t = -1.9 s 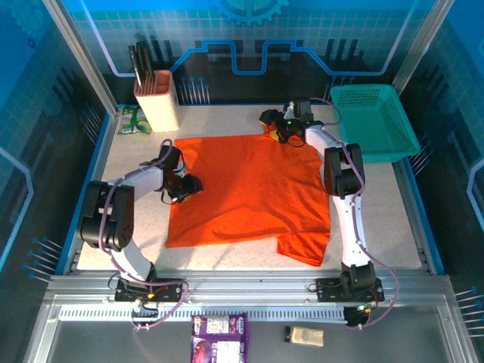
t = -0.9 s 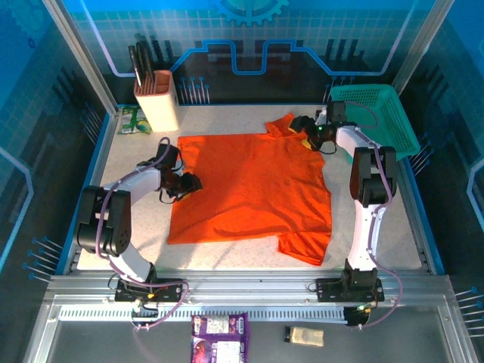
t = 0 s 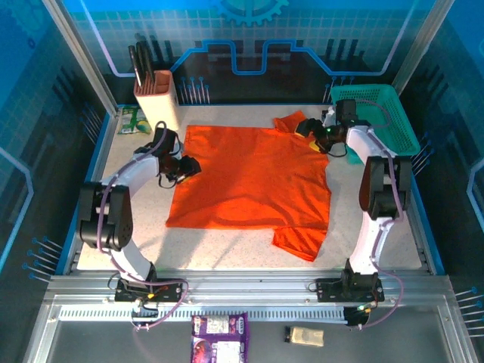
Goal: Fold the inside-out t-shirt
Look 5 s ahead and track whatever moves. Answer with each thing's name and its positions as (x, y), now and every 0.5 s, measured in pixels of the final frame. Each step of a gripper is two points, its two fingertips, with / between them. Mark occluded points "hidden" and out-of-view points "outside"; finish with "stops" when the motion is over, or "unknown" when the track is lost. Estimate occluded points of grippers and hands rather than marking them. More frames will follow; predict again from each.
robot's left gripper: (191, 177)/(199, 172) (191, 213)/(199, 209) (186, 223)/(195, 218) (189, 205)/(197, 200) (177, 224)/(182, 221) (171, 232)/(177, 228) (172, 234)/(177, 230) (173, 235)/(180, 230) (175, 234)/(177, 233) stops
robot's right gripper: (296, 134)/(308, 145) (285, 198)/(300, 208) (298, 217)/(317, 228) (300, 213)/(319, 224) (310, 226)/(329, 237) (312, 229)/(330, 241) (313, 228)/(332, 240) (315, 231)/(334, 242) (320, 244)/(336, 255) (320, 256)/(328, 265) (323, 260)/(324, 262)

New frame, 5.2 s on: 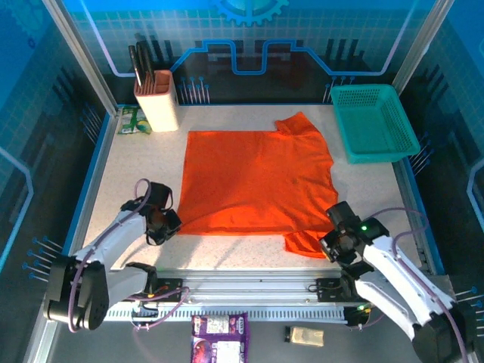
orange t-shirt: (261, 184) (262, 186) (262, 182) (261, 178) (261, 176) (260, 175) (260, 174) (260, 174) (260, 174) (260, 179) (259, 185)
robot's left gripper: (175, 232)/(175, 232) (172, 222)/(172, 222) (175, 205)/(176, 205) (178, 192)/(179, 192) (179, 187)/(179, 187) (179, 188)/(179, 188) (179, 188)/(179, 188) (174, 184)/(181, 181) (189, 194)/(191, 193) (186, 201)/(188, 200) (179, 209)/(181, 207)
robot's right gripper: (327, 254)/(327, 254) (338, 245)/(338, 246) (328, 210)/(329, 211) (325, 185)/(325, 185) (322, 176)/(323, 176) (318, 171)/(318, 172) (311, 170)/(312, 170) (311, 163)/(322, 167) (300, 188)/(317, 197) (313, 196)/(328, 209) (304, 208)/(321, 220)

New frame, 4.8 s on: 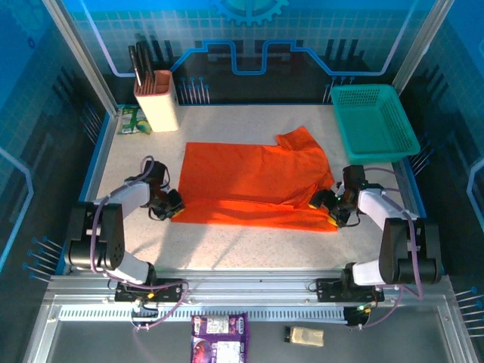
orange t-shirt: (259, 185) (259, 185) (259, 185) (259, 185) (259, 186) (258, 187) (258, 188) (257, 187) (258, 187) (257, 195) (257, 200)
robot's left gripper: (180, 212)/(182, 210) (188, 198)/(191, 197) (192, 203)/(195, 202) (193, 203)/(196, 201) (186, 202)/(188, 201) (183, 209)/(185, 208) (187, 203)/(190, 201) (188, 203)/(190, 201) (195, 193)/(197, 191) (189, 207)/(191, 205) (184, 198)/(187, 196)
robot's right gripper: (312, 205)/(328, 219) (287, 200)/(304, 211) (274, 193)/(290, 205) (271, 171)/(287, 180) (300, 194)/(315, 206) (306, 200)/(322, 212) (273, 188)/(287, 199) (264, 186)/(277, 196) (298, 185)/(311, 198) (307, 205)/(320, 218) (308, 205)/(322, 218)

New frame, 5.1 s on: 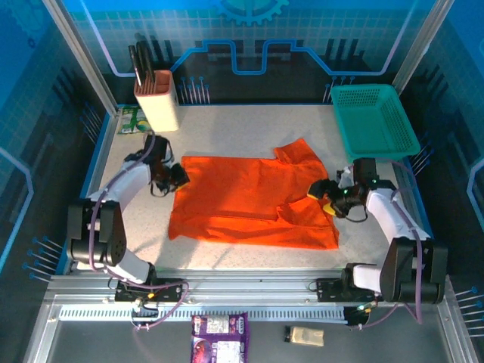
robot's left gripper: (184, 185)/(187, 183) (181, 157)/(186, 156) (181, 160)/(186, 160) (180, 161)/(187, 160) (177, 195)/(182, 193) (176, 229)/(176, 229) (177, 233)/(178, 232) (176, 224)/(177, 223) (190, 213)/(190, 213) (180, 216)/(180, 216) (185, 193)/(186, 192)
robot's right gripper: (309, 195)/(323, 207) (307, 177)/(322, 189) (307, 179)/(322, 190) (303, 178)/(318, 189) (296, 210)/(313, 221) (296, 216)/(313, 227) (301, 214)/(318, 228) (302, 211)/(318, 225) (303, 202)/(320, 214) (304, 195)/(321, 207) (298, 184)/(316, 192)

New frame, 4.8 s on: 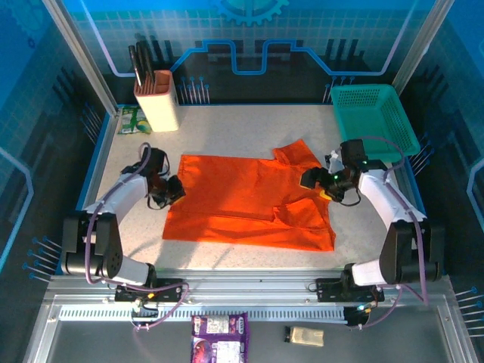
orange t-shirt: (253, 200) (253, 200) (251, 202) (251, 202) (251, 202) (251, 202) (251, 201) (250, 192) (248, 189) (247, 201) (247, 205)
robot's left gripper: (181, 197)/(183, 196) (185, 206)/(186, 205) (177, 187)/(182, 185) (173, 165)/(181, 163) (176, 163)/(181, 162) (178, 162)/(179, 162) (179, 161)/(179, 161) (179, 150)/(179, 150) (173, 150)/(173, 150) (167, 172)/(167, 172) (166, 188)/(166, 188)
robot's right gripper: (302, 185)/(319, 194) (296, 182)/(314, 190) (294, 156)/(308, 159) (292, 141)/(303, 141) (291, 143)/(301, 143) (291, 140)/(299, 138) (293, 141)/(293, 141) (299, 121)/(299, 121) (305, 137)/(306, 137) (313, 170)/(313, 170) (315, 198)/(316, 198)

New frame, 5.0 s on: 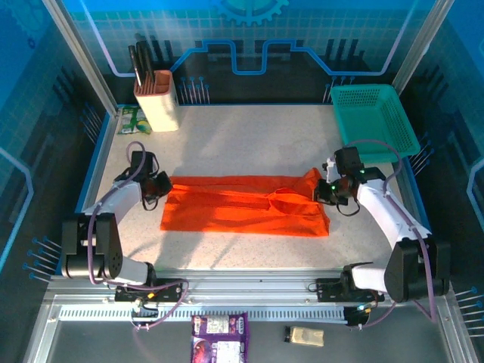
robot's left gripper: (166, 188)/(166, 188) (157, 202)/(164, 197) (176, 186)/(179, 184) (179, 202)/(181, 201) (219, 184)/(226, 181) (266, 214)/(276, 213) (269, 215)/(279, 215) (273, 217)/(274, 217) (273, 217)/(273, 217) (273, 216)/(273, 216) (269, 215)/(269, 215)
robot's right gripper: (315, 198)/(316, 198) (314, 207)/(322, 210) (293, 195)/(302, 197) (279, 202)/(287, 204) (310, 200)/(318, 204) (310, 221)/(317, 225) (308, 225)/(315, 229) (309, 224)/(315, 228) (309, 224)/(314, 228) (312, 220)/(313, 221) (308, 229)/(309, 229)

